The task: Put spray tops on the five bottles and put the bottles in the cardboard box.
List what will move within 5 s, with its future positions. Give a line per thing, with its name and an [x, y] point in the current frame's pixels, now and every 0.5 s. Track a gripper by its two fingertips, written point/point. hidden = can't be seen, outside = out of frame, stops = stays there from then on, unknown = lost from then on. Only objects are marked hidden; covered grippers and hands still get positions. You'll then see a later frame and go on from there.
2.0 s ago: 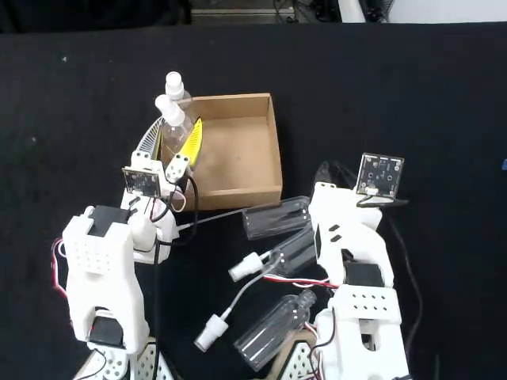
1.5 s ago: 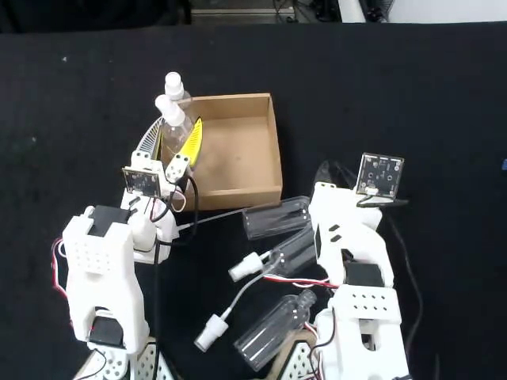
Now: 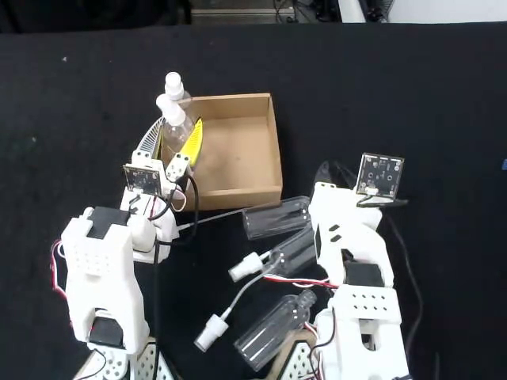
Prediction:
clear bottle with white spray top: [177, 129] [177, 129] [181, 133] [184, 137] [185, 138] stops
left gripper: [163, 117]/[200, 119] [163, 117]/[199, 118] [165, 117]/[206, 120] [166, 117]/[212, 122] [168, 119]/[214, 124] [167, 121]/[214, 127] [163, 134]/[211, 140] [155, 153]/[204, 159] [135, 166]/[160, 167] [108, 170]/[116, 169] [91, 173]/[98, 174]
right gripper: [322, 165]/[327, 161] [322, 165]/[327, 161] [322, 165]/[327, 161] [322, 165]/[327, 161] [322, 165]/[327, 161] [322, 165]/[327, 161] [322, 165]/[327, 161] [322, 165]/[327, 161] [322, 168]/[328, 166] [305, 163]/[312, 161] [245, 159]/[252, 156]

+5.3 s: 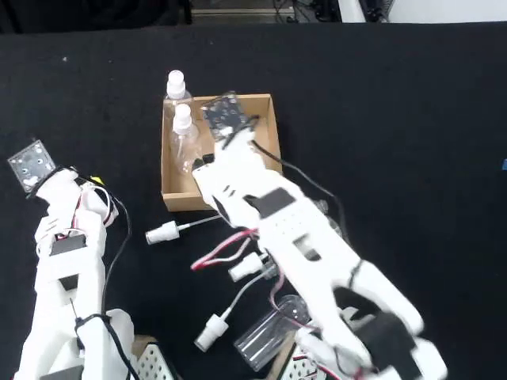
clear plastic bottle: [280, 218] [280, 218] [280, 218] [280, 218] [280, 218] [280, 218] [280, 218] [280, 218] [280, 218] [277, 220] [254, 231]
left gripper: [86, 176]/[92, 177] [90, 179]/[97, 180] [91, 179]/[98, 180] [92, 179]/[99, 180] [94, 180]/[101, 180] [98, 180]/[105, 180] [98, 180]/[105, 180] [98, 180]/[105, 180] [98, 180]/[105, 180] [99, 180]/[105, 180] [84, 186]/[92, 187]
right gripper: [196, 160]/[203, 156] [190, 160]/[197, 156] [203, 159]/[210, 155] [215, 159]/[222, 155] [237, 169]/[243, 163] [295, 222]/[296, 207] [295, 236]/[295, 206] [296, 231]/[291, 197] [295, 230]/[289, 196] [290, 235]/[288, 201] [267, 248]/[265, 213]

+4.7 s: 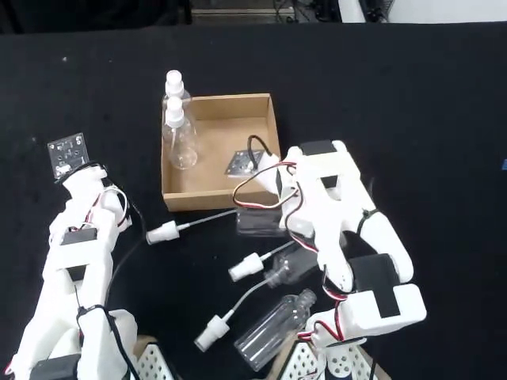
clear plastic bottle: [276, 221] [240, 238] [204, 255] [176, 268] [184, 266] [188, 265] [188, 265] [187, 266] [187, 268] [182, 268] [157, 258]
clear plastic bottle: [306, 256] [305, 253] [305, 250] [305, 248] stops
left gripper: [99, 180]/[105, 180] [74, 189]/[84, 191] [48, 197]/[62, 201] [39, 209]/[57, 216] [94, 232]/[119, 246] [141, 244]/[170, 265] [167, 244]/[198, 274] [176, 248]/[212, 282] [180, 251]/[214, 280] [178, 252]/[205, 278] [151, 245]/[177, 273]
right gripper: [288, 238]/[287, 203] [253, 254]/[251, 219] [218, 271]/[214, 235] [204, 279]/[201, 244] [270, 259]/[279, 232] [323, 253]/[340, 230] [344, 263]/[363, 239] [347, 263]/[366, 239] [346, 264]/[365, 240] [345, 265]/[364, 241] [332, 265]/[349, 241]

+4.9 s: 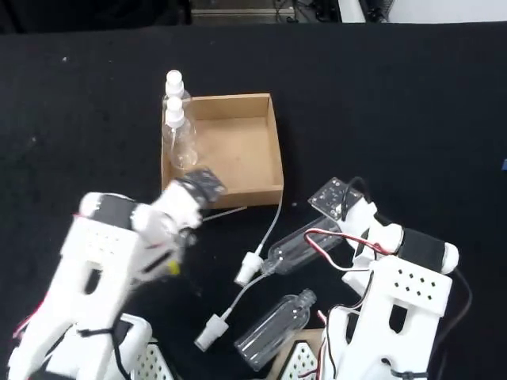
clear plastic bottle: [157, 258] hidden hidden hidden hidden hidden hidden hidden [47, 198] [111, 177] [153, 161]
white spray top with tube: [179, 228] hidden hidden [179, 228] [179, 228] [178, 201] [177, 168] [176, 135] [185, 106] [194, 86] [190, 75]
left gripper: [151, 245]/[177, 273] outside outside outside outside outside outside outside [27, 194]/[77, 194] [91, 172]/[136, 169] [134, 152]/[179, 151]
right gripper: [345, 265]/[364, 241] [278, 266]/[290, 238] [211, 267]/[215, 234] [157, 257]/[156, 222] [161, 251]/[157, 218] [163, 218]/[164, 190] [162, 179]/[172, 156] [161, 139]/[179, 121] [162, 108]/[189, 87] [170, 84]/[198, 67] [165, 73]/[194, 58]

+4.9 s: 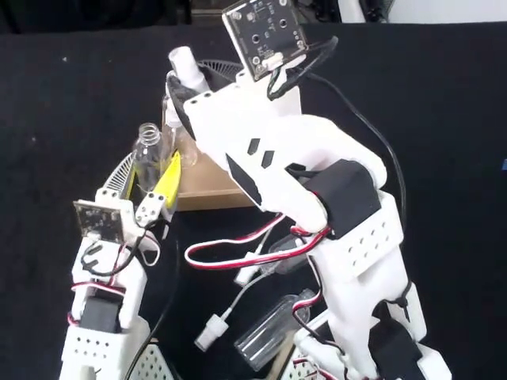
clear plastic bottle: [152, 161] [154, 161] [153, 158] [151, 155] [164, 160] [177, 164] [187, 168] stops
white spray top with tube: [193, 79] [179, 60] [184, 60] [189, 60] [196, 62] [203, 64] [203, 70] [186, 81] [184, 81] [182, 80] [174, 85]
left gripper: [133, 152]/[178, 151] [135, 151]/[181, 150] [133, 147]/[179, 146] [132, 143]/[178, 142] [145, 146]/[191, 148] [159, 150]/[203, 154] [170, 152]/[213, 158] stops
right gripper: [168, 77]/[197, 62] [155, 55]/[183, 42] [159, 53]/[188, 39] [163, 51]/[193, 36] [171, 52]/[204, 38] [180, 53]/[215, 39] [179, 59]/[217, 45] [162, 72]/[199, 56] [160, 72]/[194, 58] [159, 70]/[190, 58] [151, 78]/[178, 65]

